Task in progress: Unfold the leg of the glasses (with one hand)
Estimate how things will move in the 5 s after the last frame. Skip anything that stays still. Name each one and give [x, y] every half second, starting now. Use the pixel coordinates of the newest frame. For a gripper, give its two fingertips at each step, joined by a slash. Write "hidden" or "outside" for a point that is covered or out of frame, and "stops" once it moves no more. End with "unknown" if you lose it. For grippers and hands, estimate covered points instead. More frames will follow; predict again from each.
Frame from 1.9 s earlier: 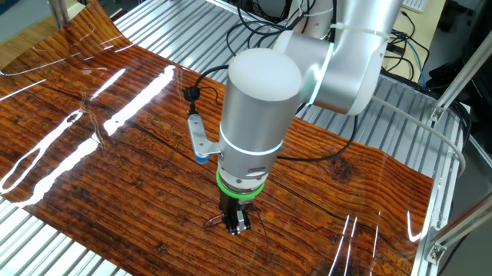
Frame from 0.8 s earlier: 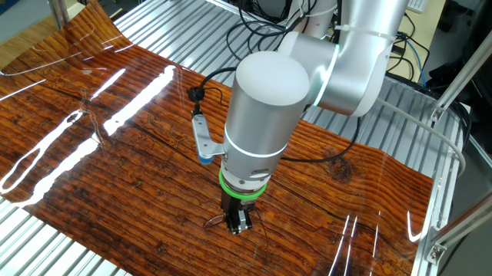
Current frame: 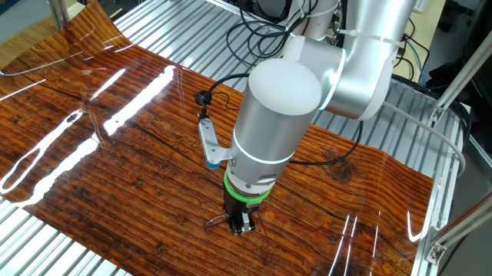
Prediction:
thin dark red eyeglasses: [235, 220] [235, 220] [233, 219] [231, 218] [230, 217] [232, 216] [237, 216] [241, 214] [243, 212] [245, 210] [247, 208]
black two-finger gripper: [239, 232]/[234, 221] [239, 232]/[234, 221] [234, 229]/[231, 219] [230, 226]/[228, 218] [226, 223]/[225, 216] [228, 224]/[227, 218] [233, 224]/[232, 219] [238, 224]/[237, 219] [240, 224]/[240, 219] [243, 223]/[243, 219] [246, 223]/[246, 218]

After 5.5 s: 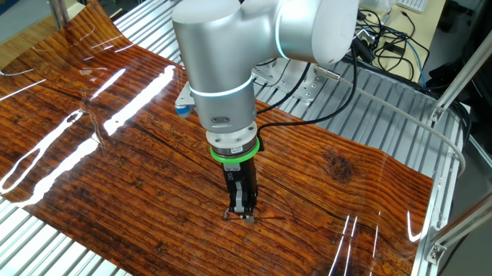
thin dark red eyeglasses: [249, 205] [252, 204] [254, 202] [256, 200] [257, 197] [258, 196] [255, 200] [250, 206] [244, 212] stops
black two-finger gripper: [250, 222]/[250, 218] [253, 222]/[253, 217] [256, 222]/[256, 217] [258, 221]/[258, 216] [258, 221]/[258, 216] [258, 221]/[259, 215] [258, 222]/[259, 217] [256, 225]/[258, 219] [254, 227]/[257, 221] [253, 223]/[256, 217] [255, 217]/[257, 211]

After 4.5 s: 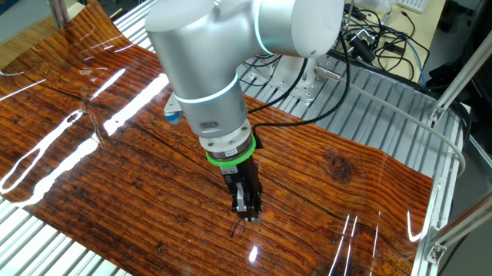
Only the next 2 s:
black two-finger gripper: [253, 223]/[256, 217] [255, 217]/[257, 211] [255, 212]/[258, 205] [247, 209]/[245, 202] [238, 207]/[232, 198]

